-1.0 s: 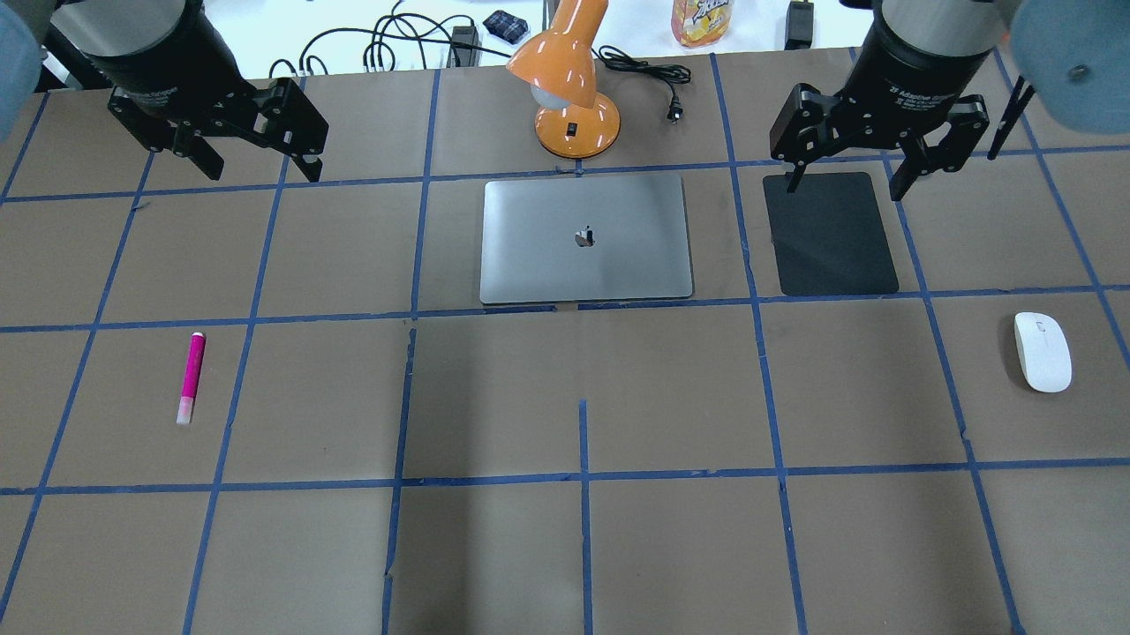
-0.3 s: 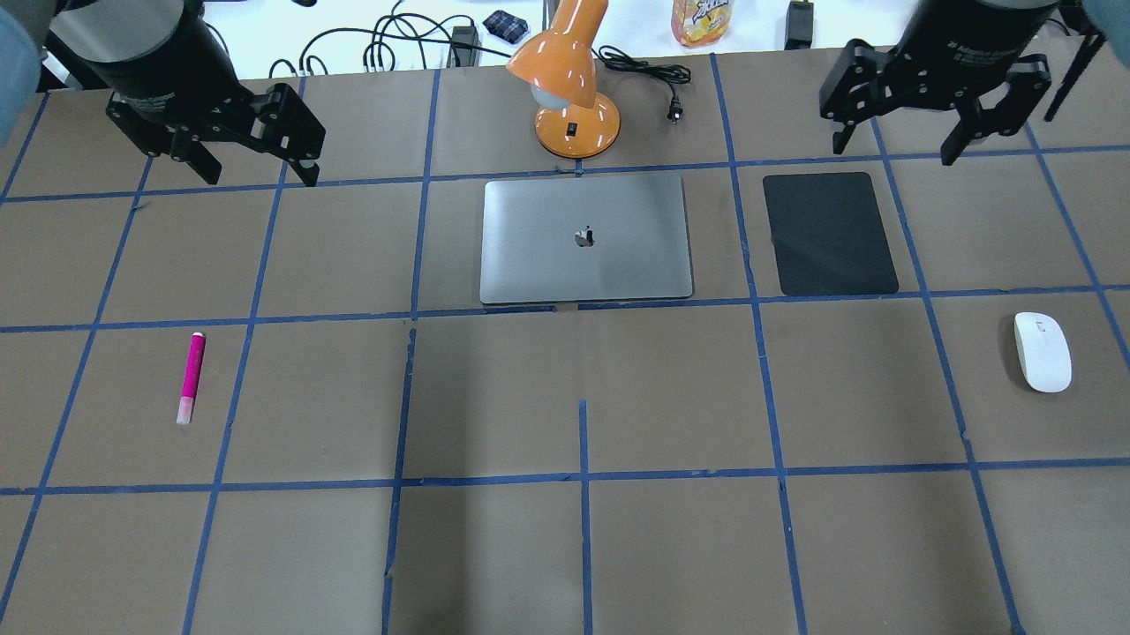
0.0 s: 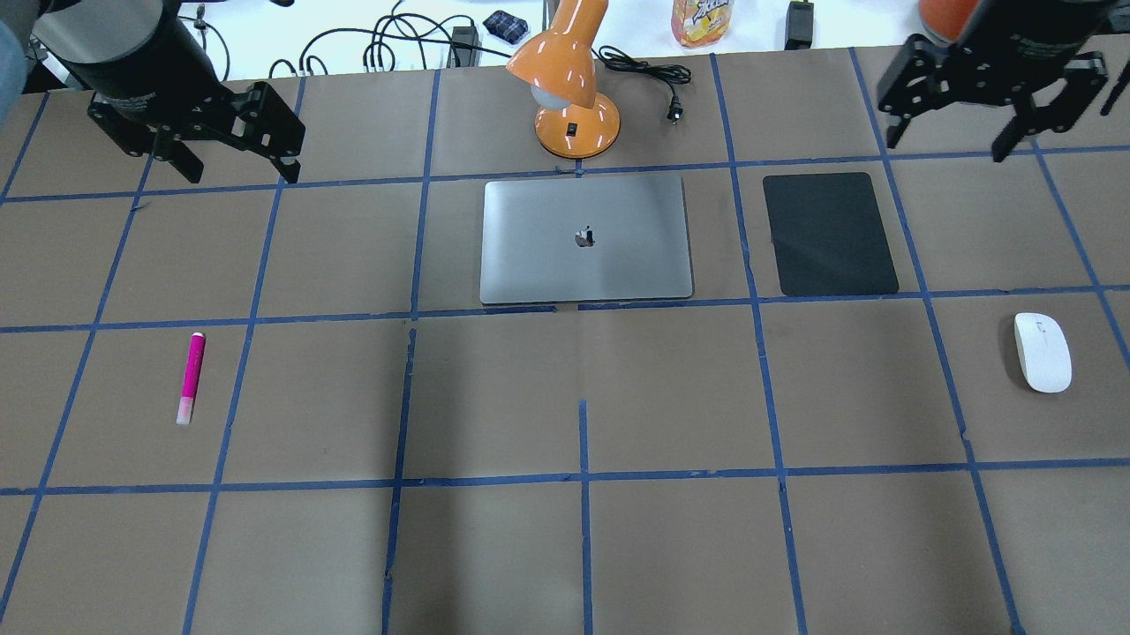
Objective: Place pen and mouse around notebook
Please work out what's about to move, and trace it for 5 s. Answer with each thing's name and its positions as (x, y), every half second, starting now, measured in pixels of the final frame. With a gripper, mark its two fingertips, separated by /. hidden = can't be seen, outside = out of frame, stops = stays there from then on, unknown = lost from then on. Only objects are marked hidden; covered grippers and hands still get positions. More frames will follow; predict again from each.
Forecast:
pink pen: (191, 377) (191, 377) (191, 377) (191, 377) (191, 377) (188, 375) (217, 368) (331, 361) (435, 360) (498, 359) (562, 358)
white computer mouse: (1042, 351) (1042, 351) (1042, 351) (1042, 351) (1042, 351) (1043, 343) (960, 264) (871, 219) (839, 215) (834, 220) (830, 226)
robot's left gripper: (187, 185)/(273, 183) (109, 284)/(180, 273) (132, 348)/(195, 345) (155, 368)/(213, 366) (182, 381)/(208, 380) (185, 377)/(197, 376) (210, 373)/(222, 369) (322, 364)/(333, 356) (450, 367)/(455, 355) (534, 372)/(535, 360) (567, 366)/(566, 355)
robot's right gripper: (943, 149)/(1038, 162) (1060, 218)/outside (1020, 288)/(1091, 293) (1013, 330)/(1080, 334) (1008, 343)/(1070, 347) (1017, 334)/(1061, 337) (929, 245)/(971, 244) (835, 207)/(874, 207) (813, 212)/(851, 214) (807, 219)/(852, 223) (819, 198)/(881, 203)

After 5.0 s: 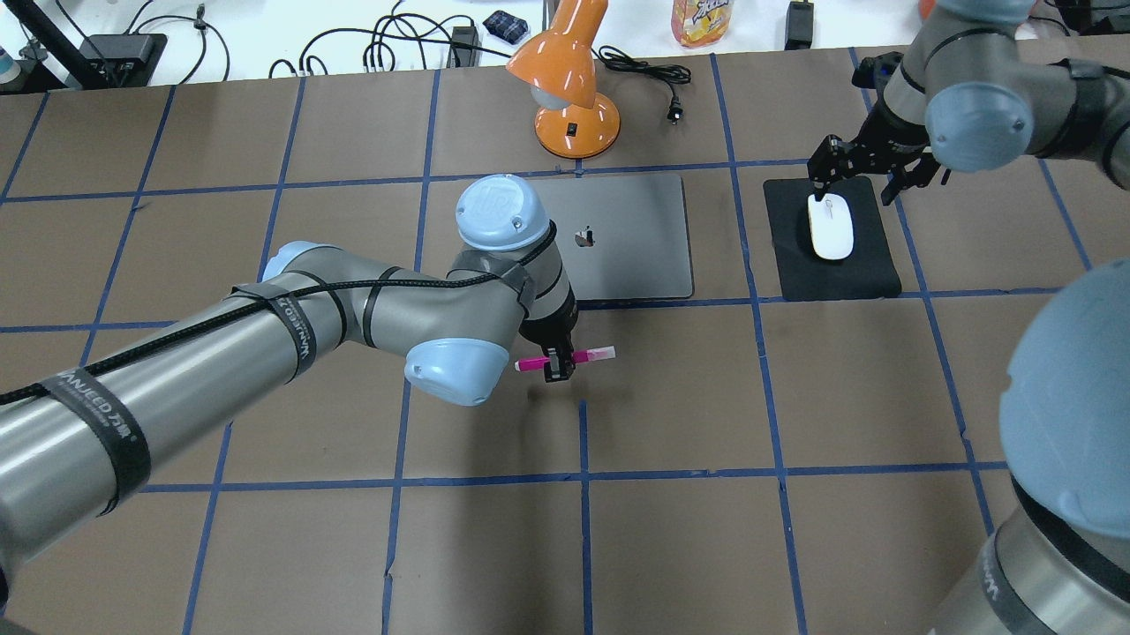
robot's left gripper: (567, 367)/(566, 356) (580, 368)/(579, 357) (581, 375)/(580, 347) (536, 347)/(550, 287) (394, 317)/(443, 263) (331, 307)/(406, 273) (259, 266)/(349, 256) (248, 216)/(336, 224) (246, 215)/(334, 221) (249, 210)/(338, 209) (240, 201)/(330, 198)
robot's right gripper: (821, 197)/(883, 202) (851, 166)/(927, 175) (801, 128)/(891, 140) (784, 123)/(881, 132) (787, 143)/(885, 153) stops

